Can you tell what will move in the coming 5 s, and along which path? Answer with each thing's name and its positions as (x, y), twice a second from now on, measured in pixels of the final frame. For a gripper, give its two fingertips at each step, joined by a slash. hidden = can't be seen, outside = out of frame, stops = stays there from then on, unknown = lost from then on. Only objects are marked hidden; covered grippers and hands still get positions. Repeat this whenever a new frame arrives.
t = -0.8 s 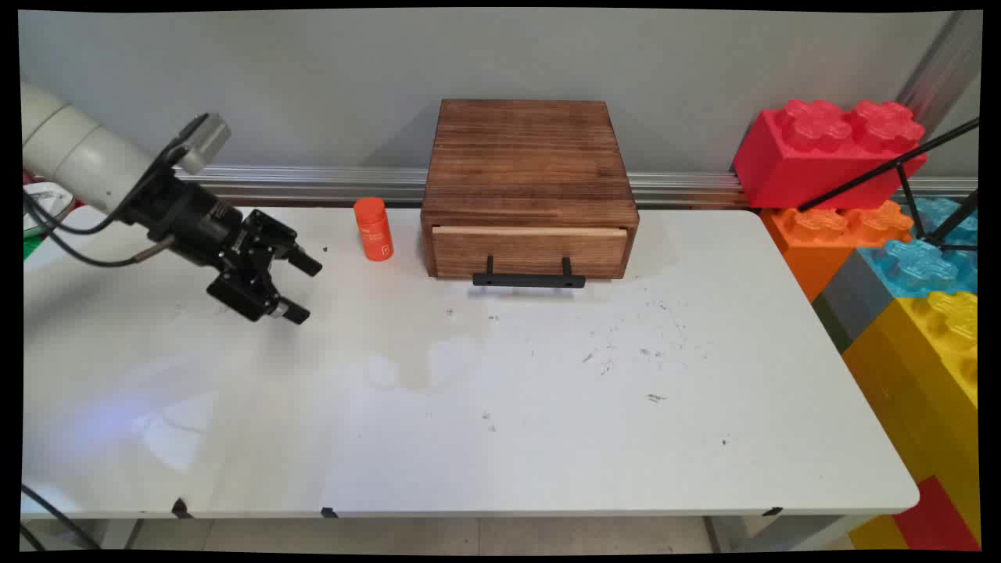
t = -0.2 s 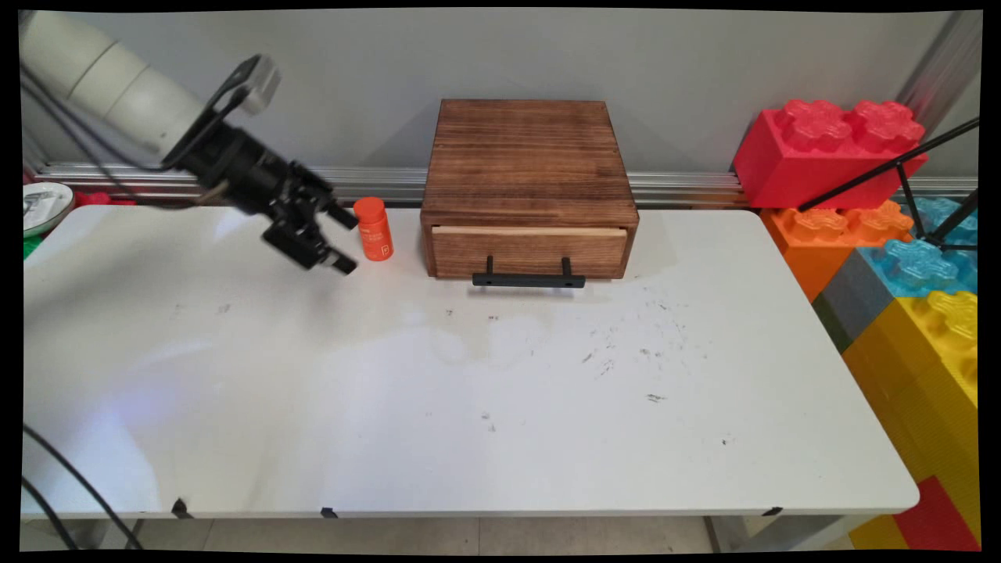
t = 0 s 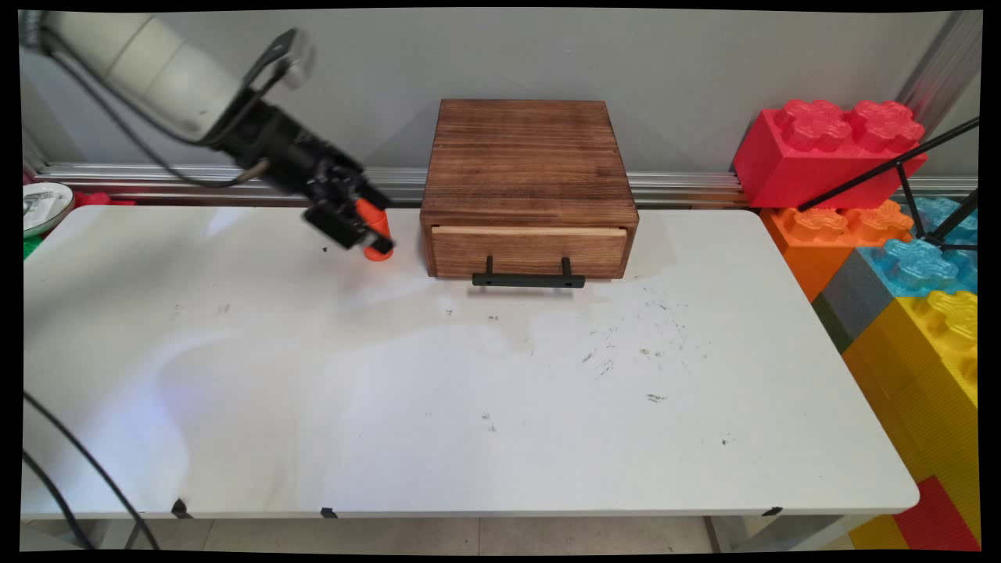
wooden drawer with black handle: (527, 200) (527, 200) (527, 200) (527, 200) (527, 200) (527, 201) (527, 205) (527, 208) (528, 221) (529, 235) (529, 249)
blue snack packet: hidden hidden hidden hidden hidden hidden hidden hidden (526, 235) (526, 244) (526, 259)
black robot gripper: (388, 205)/(389, 247) (461, 194)/(472, 239) (505, 221)/(516, 266) (521, 247)/(529, 293) (530, 267)/(537, 315) (531, 278)/(539, 327) (535, 283)/(543, 334) (538, 288)/(548, 342) (538, 304)/(549, 360) (537, 321)/(548, 380) (535, 340)/(547, 400)

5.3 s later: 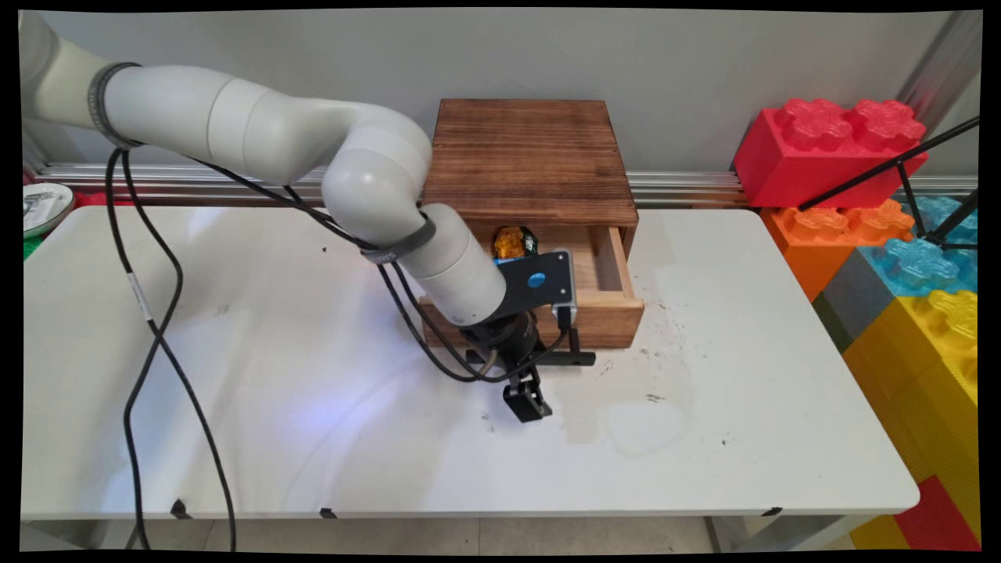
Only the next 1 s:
wooden drawer with black handle: (530, 258) (531, 274) (532, 290)
blue snack packet: (527, 269) (528, 284) (529, 300)
black robot gripper: (533, 353)/(546, 414) (533, 374)/(545, 438) (532, 394)/(544, 461)

